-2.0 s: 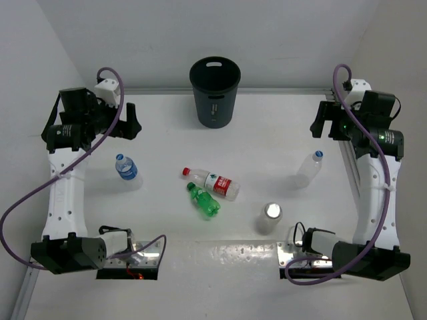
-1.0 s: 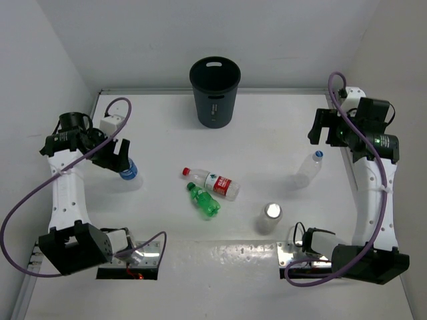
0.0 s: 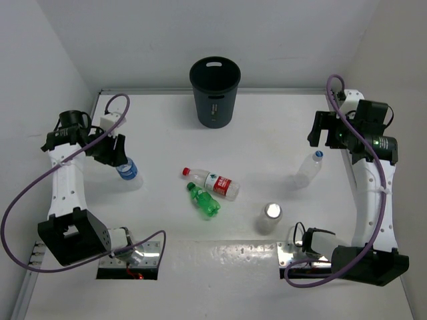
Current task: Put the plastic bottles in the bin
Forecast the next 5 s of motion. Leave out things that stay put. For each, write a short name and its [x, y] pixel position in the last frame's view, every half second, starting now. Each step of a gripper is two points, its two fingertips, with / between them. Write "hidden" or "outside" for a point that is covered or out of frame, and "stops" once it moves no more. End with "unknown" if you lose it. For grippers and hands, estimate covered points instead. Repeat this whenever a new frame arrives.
blue-label bottle: [128, 171] [124, 142] [175, 44] [205, 60] [218, 75] [219, 88] stops
clear bottle with blue cap: [309, 169] [309, 169] [309, 169] [309, 169] [309, 169] [309, 169] [308, 168] [294, 130] [250, 44] [217, 67] [218, 85]
robot's left gripper: [118, 157]/[128, 161] [114, 127]/[121, 131] [150, 34]/[158, 40] [195, 50]/[202, 54] [201, 59]/[219, 73] [181, 52]/[203, 68] [159, 86]/[181, 101] [150, 122]/[169, 136] [156, 141]/[173, 153] [154, 148]/[171, 159] [154, 149]/[171, 159]
robot's right gripper: [310, 137]/[337, 138] [309, 142]/[335, 142] [309, 147]/[334, 148] [312, 149]/[337, 149] [314, 154]/[335, 153] [313, 153]/[333, 152] [315, 156]/[324, 155] [311, 114]/[320, 114] [262, 33]/[270, 30] [227, 56]/[235, 53] [217, 59]/[236, 51]

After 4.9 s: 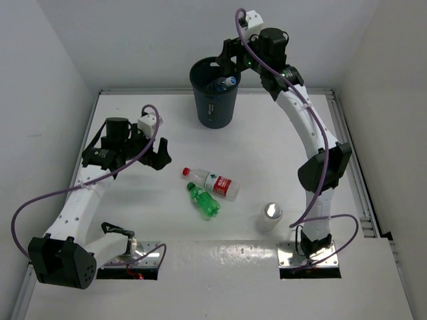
red-label bottle: [213, 183] [213, 183] [213, 183] [213, 180] [214, 175] [221, 155] [231, 156] [235, 158] [233, 153] [229, 132] [220, 123]
robot's left gripper: [154, 149]/[171, 159] [165, 154]/[175, 169] [181, 160]/[182, 178] [191, 168]/[190, 179] [188, 169]/[188, 176] [194, 153]/[194, 160] [205, 157]/[206, 163] [209, 162]/[210, 167] [206, 151]/[204, 167] [179, 114]/[186, 128] [187, 94]/[188, 103]
robot's right gripper: [217, 59]/[237, 51] [245, 56]/[266, 49] [266, 118]/[284, 113] [275, 130]/[294, 124] [271, 137]/[288, 127] [254, 156]/[264, 133] [243, 167]/[246, 140] [240, 174]/[238, 149] [237, 158]/[238, 149] [222, 138]/[228, 127] [212, 128]/[220, 120]

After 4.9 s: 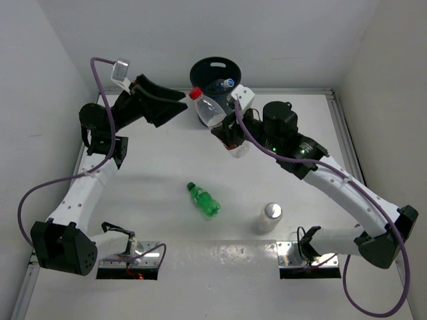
red-label bottle: [220, 123] [217, 123] [217, 121] [215, 107] [206, 71] [205, 63] [214, 76] stops
robot's left gripper: [185, 94]/[187, 104] [196, 96]/[197, 100] [199, 95]/[201, 99] [200, 74]/[203, 77] [187, 31]/[194, 34] [194, 41]/[202, 45] [196, 54]/[215, 65] [154, 50]/[179, 70] [156, 95]/[177, 112] [156, 101]/[177, 117] [155, 102]/[176, 118]
robot's right gripper: [213, 129]/[220, 120] [209, 129]/[217, 120] [210, 130]/[217, 120] [216, 125]/[237, 106] [275, 108]/[303, 99] [276, 124]/[303, 116] [265, 160]/[284, 147] [264, 209]/[271, 187] [274, 221]/[279, 198] [272, 220]/[276, 196] [272, 213]/[274, 201]

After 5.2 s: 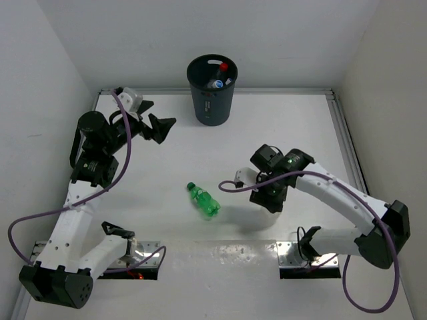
clear bottle with silver lid: [270, 211] [236, 95] [225, 48] [216, 61] [212, 75] stops
green bottle: [204, 200] [204, 200] [204, 200] [204, 200] [204, 200] [204, 200] [205, 202] [205, 204] [204, 204] [205, 178] [202, 101]
robot's left gripper: [153, 102]/[174, 118] [152, 101]/[173, 116] [153, 100]/[174, 113] [156, 111]/[175, 123] [185, 129]/[193, 146] [174, 179]/[189, 174] [180, 192]/[191, 182] [191, 194]/[202, 184] [196, 189]/[201, 184] [197, 169]/[202, 166] [188, 78]/[193, 77]
robot's right gripper: [272, 210]/[274, 197] [244, 106]/[254, 94] [230, 51]/[242, 45] [220, 60]/[240, 49] [246, 59]/[269, 46] [267, 139]/[286, 127] [270, 146]/[289, 134] [270, 149]/[290, 137] stops

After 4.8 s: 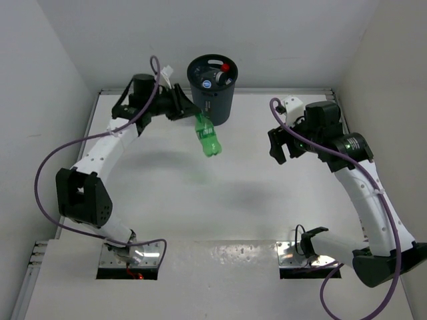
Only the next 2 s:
green bottle: [207, 135] [196, 59] [202, 62] hidden [206, 77]
robot's left gripper: [195, 112]/[200, 110] [168, 19]/[175, 19] [193, 41]/[201, 44] [204, 58]/[213, 65] [191, 28]/[216, 41]

